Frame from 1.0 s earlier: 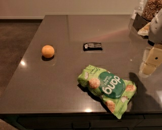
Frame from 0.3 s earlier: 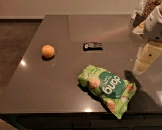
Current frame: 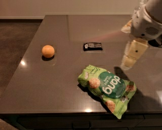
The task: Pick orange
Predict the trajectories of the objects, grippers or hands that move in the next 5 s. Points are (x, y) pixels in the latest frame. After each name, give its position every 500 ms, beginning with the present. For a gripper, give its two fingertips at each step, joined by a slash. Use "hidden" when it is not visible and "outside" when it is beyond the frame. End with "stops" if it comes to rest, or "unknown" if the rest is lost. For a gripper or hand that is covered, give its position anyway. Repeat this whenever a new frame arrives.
orange: (48, 51) (48, 51) (48, 51) (48, 51) (48, 51) (48, 51) (48, 51) (48, 52) (47, 52) (48, 49) (48, 43)
robot gripper: (125, 69)/(126, 53) (105, 66)/(106, 51) (84, 66)/(85, 52) (67, 63)/(68, 50) (56, 62)/(57, 50) (47, 62)/(49, 50) (45, 61)/(47, 50) (45, 59)/(47, 50) (45, 58)/(47, 51) (46, 55)/(48, 47) (47, 49)/(48, 41)

